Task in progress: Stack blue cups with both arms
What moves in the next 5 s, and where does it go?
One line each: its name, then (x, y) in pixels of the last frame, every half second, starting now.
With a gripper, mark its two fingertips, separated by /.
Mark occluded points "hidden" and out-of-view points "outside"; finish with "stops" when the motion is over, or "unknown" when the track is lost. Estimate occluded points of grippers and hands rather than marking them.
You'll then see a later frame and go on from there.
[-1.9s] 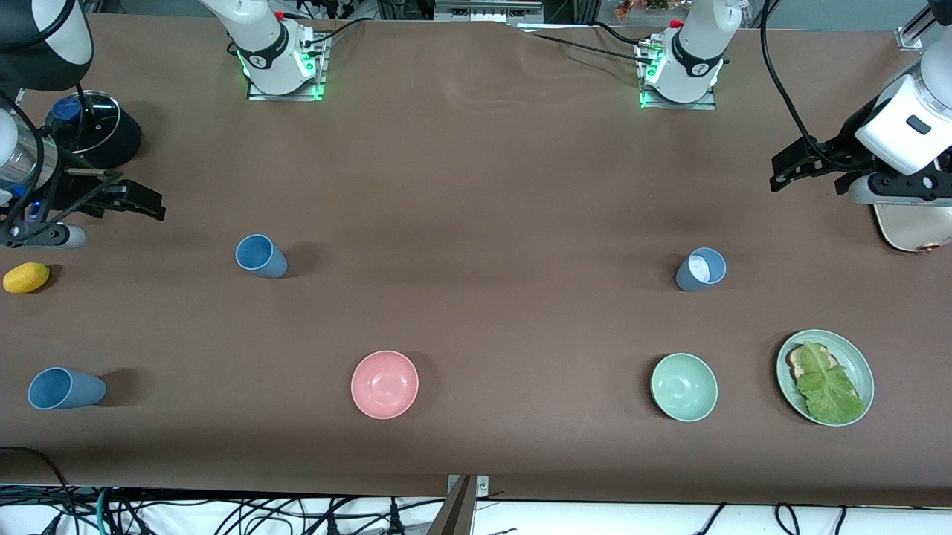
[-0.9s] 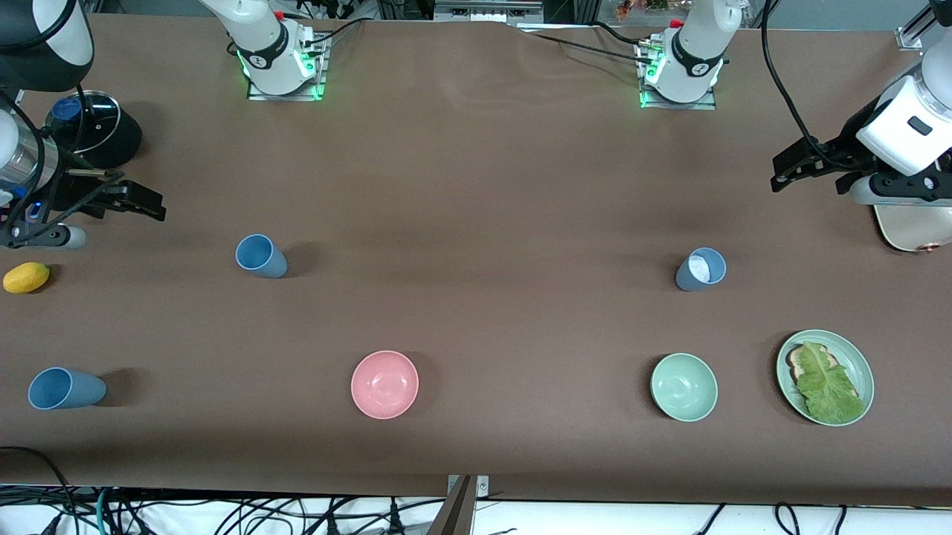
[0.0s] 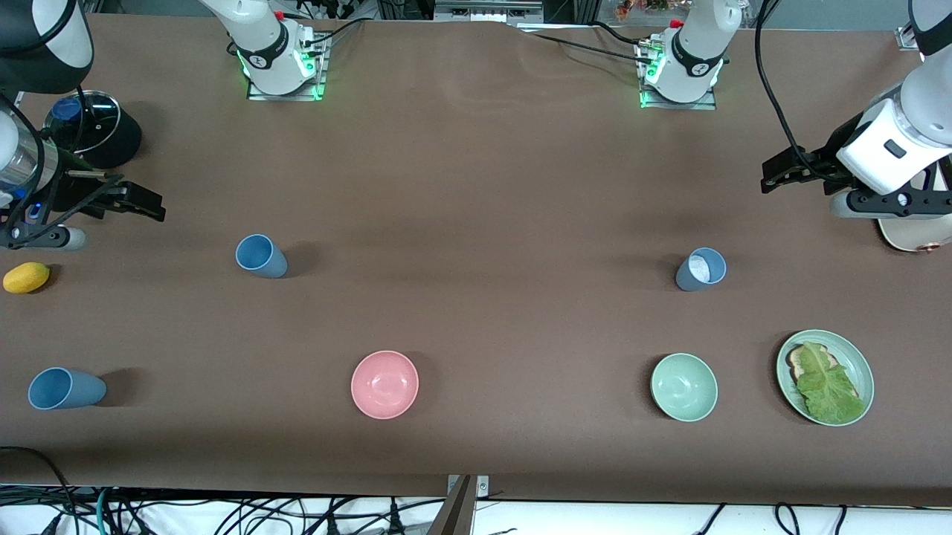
blue cup: (262, 256) (262, 256) (262, 256) (262, 256) (262, 256) (262, 256) (262, 256) (265, 253) (268, 250) (281, 246) (392, 235)
blue cup with white inside: (701, 269) (701, 269) (701, 269) (701, 269) (671, 268) (598, 264) (526, 261) (511, 261) stops
robot's left gripper: (765, 186)/(822, 188) (766, 217)/(821, 221) (732, 259)/(777, 268) (702, 265)/(730, 272) (701, 274)/(703, 275) (614, 263)/(616, 264) (536, 260)/(538, 261) (521, 264)/(524, 264) (505, 259)/(538, 259) (572, 209)/(620, 215) (678, 189)/(733, 202)
robot's right gripper: (105, 214)/(160, 216) (123, 225)/(175, 228) (157, 238)/(200, 246) (165, 240)/(206, 248) (192, 246)/(234, 252) (204, 260)/(244, 267) (205, 254)/(246, 259) (212, 251)/(249, 255) (234, 250)/(240, 250) (251, 242)/(254, 243) (370, 220)/(373, 220)

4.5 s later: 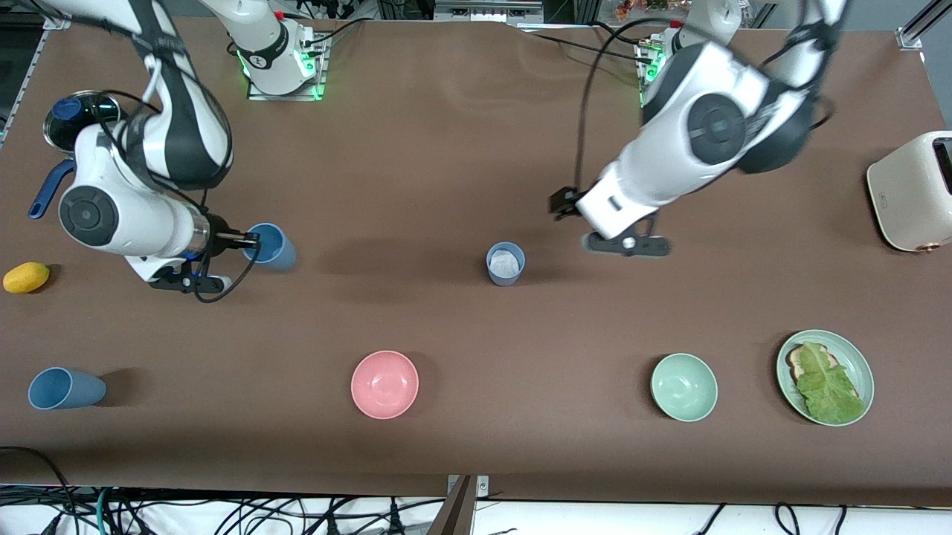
blue cup: (271, 247) (382, 236) (463, 233) (500, 236) (504, 242) (506, 245) (506, 246) (506, 248) (507, 251) stops
robot's left gripper: (560, 213)/(607, 218) (668, 191)/(723, 205) (774, 193)/(830, 198) (791, 190)/(849, 194) (791, 178)/(851, 183) (790, 174)/(850, 179) (785, 175)/(845, 181) (780, 176)/(839, 183) stops
robot's right gripper: (246, 243)/(249, 243) (359, 221)/(362, 222) (454, 222)/(457, 223) (483, 224)/(486, 225) (486, 230)/(488, 230) (488, 234)/(490, 235) (486, 235)/(489, 236) (486, 236)/(489, 236) (472, 234)/(499, 241) (417, 239)/(462, 249) (302, 244)/(352, 249)

